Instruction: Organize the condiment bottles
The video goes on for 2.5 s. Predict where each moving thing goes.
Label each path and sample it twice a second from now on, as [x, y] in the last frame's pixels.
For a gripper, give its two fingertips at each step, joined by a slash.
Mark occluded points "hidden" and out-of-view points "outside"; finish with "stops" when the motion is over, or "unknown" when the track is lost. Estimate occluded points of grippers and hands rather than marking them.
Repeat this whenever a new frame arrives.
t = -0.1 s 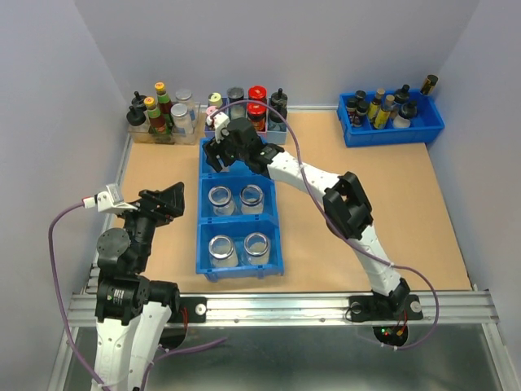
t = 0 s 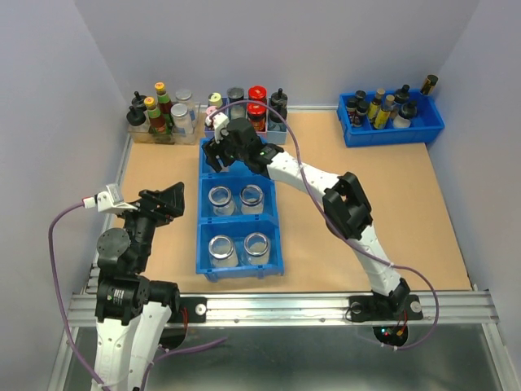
robot's left gripper: [157, 191]/[180, 182] [157, 191]/[180, 182] [156, 189]/[179, 181] [166, 180]/[189, 175] [179, 168]/[200, 167] [182, 165]/[203, 165]
robot's right gripper: [206, 161]/[220, 148] [205, 162]/[222, 144] [212, 156]/[230, 136] [271, 198]/[295, 185] [322, 201]/[344, 190] [327, 202]/[349, 192]

